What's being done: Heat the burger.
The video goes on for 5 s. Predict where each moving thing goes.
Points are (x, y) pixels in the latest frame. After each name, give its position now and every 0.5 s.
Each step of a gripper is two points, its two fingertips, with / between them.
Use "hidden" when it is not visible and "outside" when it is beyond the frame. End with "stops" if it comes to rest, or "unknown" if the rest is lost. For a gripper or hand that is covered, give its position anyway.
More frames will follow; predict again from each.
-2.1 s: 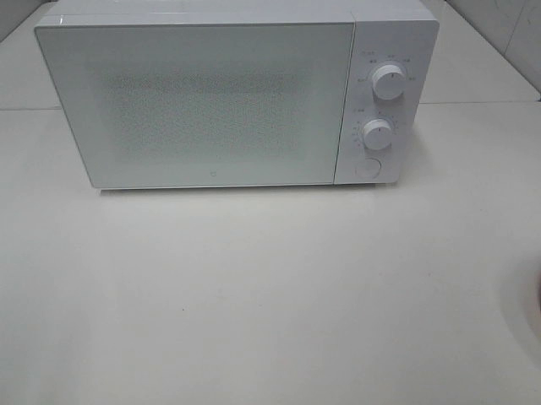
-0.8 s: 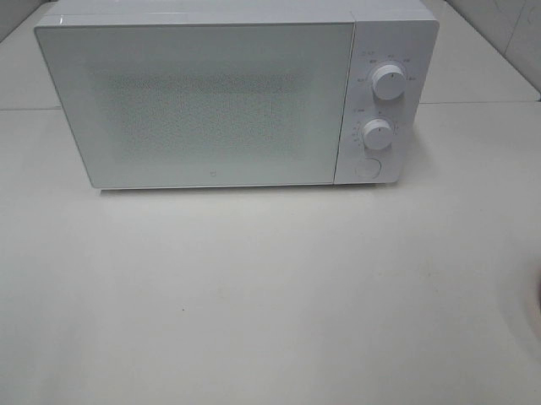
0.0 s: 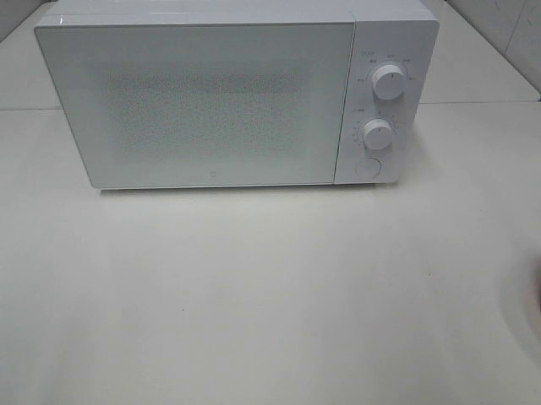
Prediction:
right gripper: outside outside (495, 100)/(495, 105) (475, 110)/(476, 115) (445, 132)/(446, 138) (413, 158)/(414, 163) (384, 179)/(385, 184) (376, 176)/(377, 181) (376, 166)/(377, 171) (370, 166)/(371, 172) (367, 165)/(368, 170)

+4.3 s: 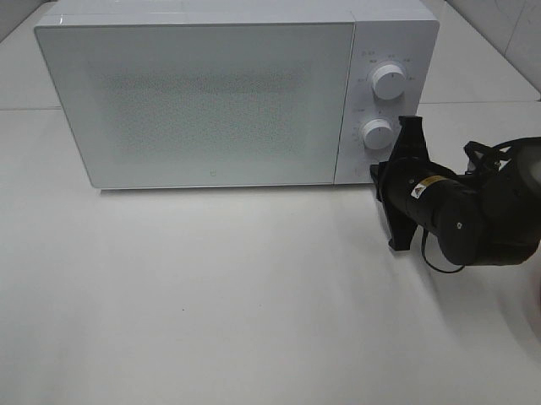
white microwave door: (203, 105) (203, 105) (203, 105) (202, 109) (184, 143) (144, 183) (123, 197) stops
right gripper: (371, 167)/(372, 172) (368, 166)/(369, 171) (366, 164)/(366, 169) (363, 163)/(364, 168) (361, 163)/(362, 168) (365, 160)/(366, 165) (368, 171)/(369, 176) (379, 186)/(377, 191) (357, 211)/(379, 246) (395, 219)/(399, 259) (453, 233)/(460, 277)

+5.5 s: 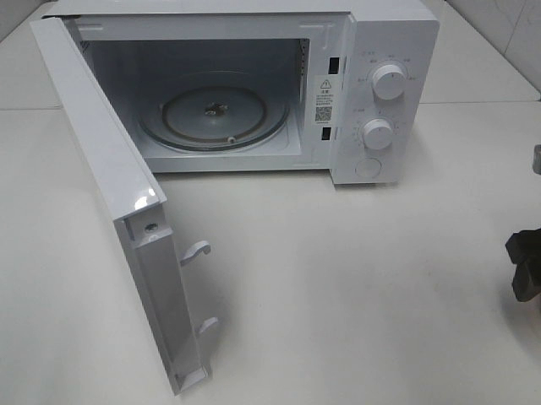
pink plate: (539, 294) (539, 294) hidden hidden hidden hidden (539, 226) (521, 218) (499, 207) (455, 204) (400, 202)
burger: hidden hidden hidden hidden hidden hidden hidden hidden (485, 151) (438, 159) (372, 164)
right gripper: (512, 248)/(521, 295) (509, 297)/(528, 303) (519, 320)/(535, 312) outside outside outside outside outside (517, 221)/(511, 245) (501, 215)/(495, 235) (467, 218)/(463, 236)

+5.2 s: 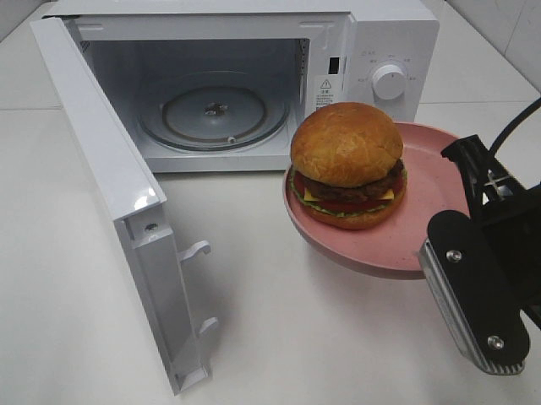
pink plate: (379, 200) (318, 179) (274, 176) (239, 160) (209, 138) (204, 124) (219, 105) (232, 98) stops
burger: (347, 165) (287, 148) (240, 152) (205, 138) (178, 116) (181, 102) (199, 81) (213, 76) stops
right gripper: (453, 221)/(450, 238) (380, 202)/(379, 218) (321, 195)/(321, 209) (277, 177)/(277, 191) (237, 152)/(237, 165) (223, 139)/(224, 153) (226, 118)/(226, 131) (232, 113)/(232, 126) (232, 108)/(232, 125) (229, 97)/(229, 124) (230, 84)/(230, 120)

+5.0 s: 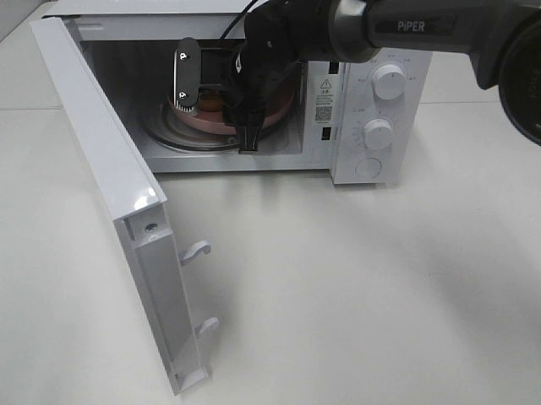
right gripper: (230, 84)/(230, 120) (238, 98)/(239, 142) (255, 110)/(253, 162) (294, 119)/(288, 166) (383, 130)/(372, 168) (515, 135)/(502, 174) outside outside outside outside outside

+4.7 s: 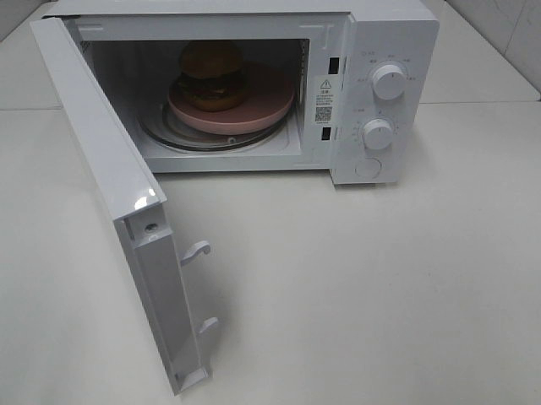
white microwave door: (123, 197) (123, 197) (123, 197) (123, 197) (123, 197) (123, 197) (123, 197) (123, 197) (123, 197) (131, 194) (176, 144)
left gripper: outside outside outside outside outside outside outside outside (18, 137)/(18, 176) (51, 131)/(51, 169) (110, 116)/(110, 154)

